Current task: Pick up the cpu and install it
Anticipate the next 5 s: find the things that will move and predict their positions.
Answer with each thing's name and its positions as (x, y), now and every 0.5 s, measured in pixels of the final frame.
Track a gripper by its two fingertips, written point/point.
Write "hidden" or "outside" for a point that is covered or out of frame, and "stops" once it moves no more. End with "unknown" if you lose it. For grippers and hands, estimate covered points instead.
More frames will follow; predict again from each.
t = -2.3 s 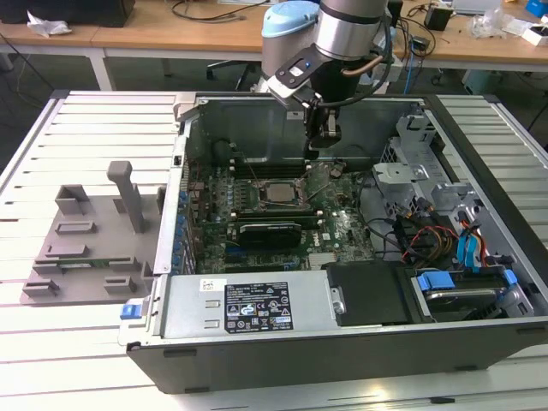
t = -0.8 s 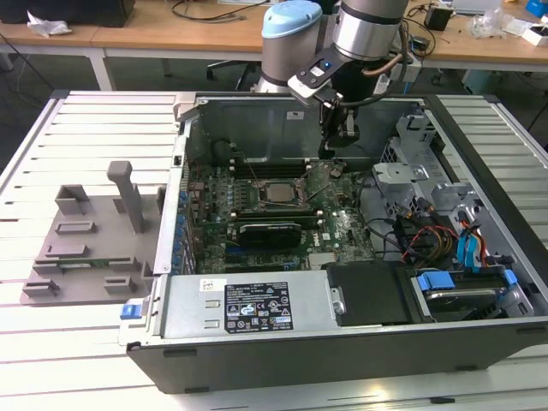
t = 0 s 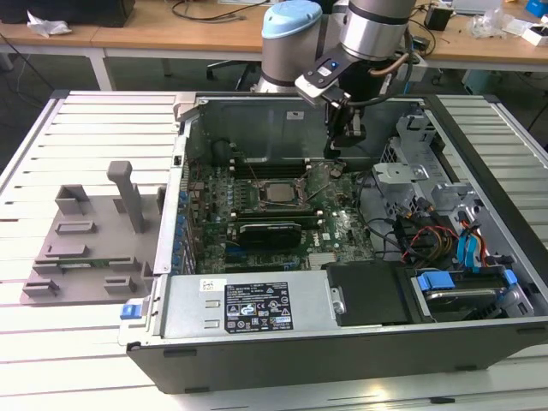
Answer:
gripper: (330, 158)/(330, 158) (334, 158)/(334, 157) (338, 157)/(338, 157) (341, 157)/(341, 157) (344, 157)/(344, 157) (350, 156)/(350, 156) (352, 156)/(352, 155) (352, 157)/(352, 157) (350, 161)/(350, 161) stops

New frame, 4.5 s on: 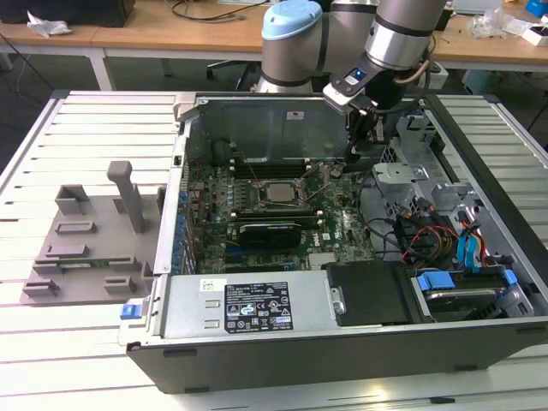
metal CPU socket load plate: (314, 182) (314, 182) (314, 182) (314, 182) (314, 182) (312, 181) (309, 180) (306, 179) stops
gripper: (350, 161)/(350, 161) (350, 163)/(349, 163) (347, 164)/(347, 164) (341, 171)/(340, 170) (335, 173)/(335, 173) (328, 174)/(328, 173) (325, 174)/(325, 173) (320, 174)/(320, 174) (318, 174)/(318, 174) stops

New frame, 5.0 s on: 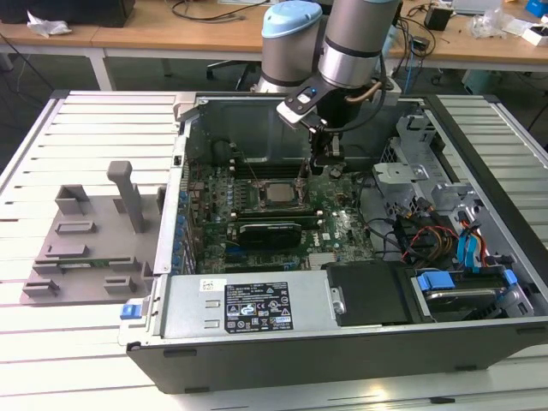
metal CPU socket load plate: (302, 178) (302, 178) (301, 178) (289, 186) (281, 193) stops
gripper: (314, 174)/(314, 174) (312, 174)/(312, 174) (311, 174)/(311, 174) (307, 174)/(307, 174) (304, 174)/(304, 174) (301, 175)/(301, 174) (295, 178)/(295, 178) (284, 183)/(284, 183) (273, 188)/(273, 188) (265, 190)/(265, 190) (264, 191)/(264, 191)

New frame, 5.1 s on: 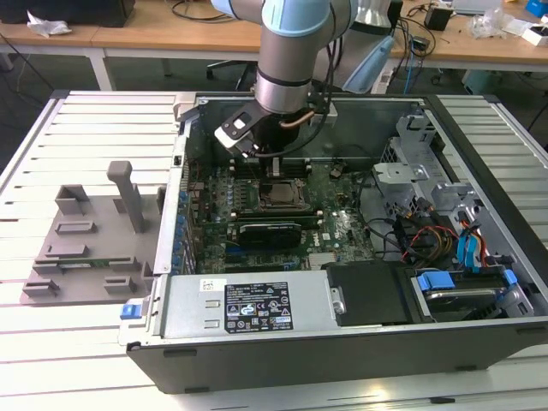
gripper: (265, 191)/(264, 191) (269, 191)/(269, 191) (276, 190)/(276, 189) (280, 184)/(280, 183) (281, 174)/(281, 174) stops

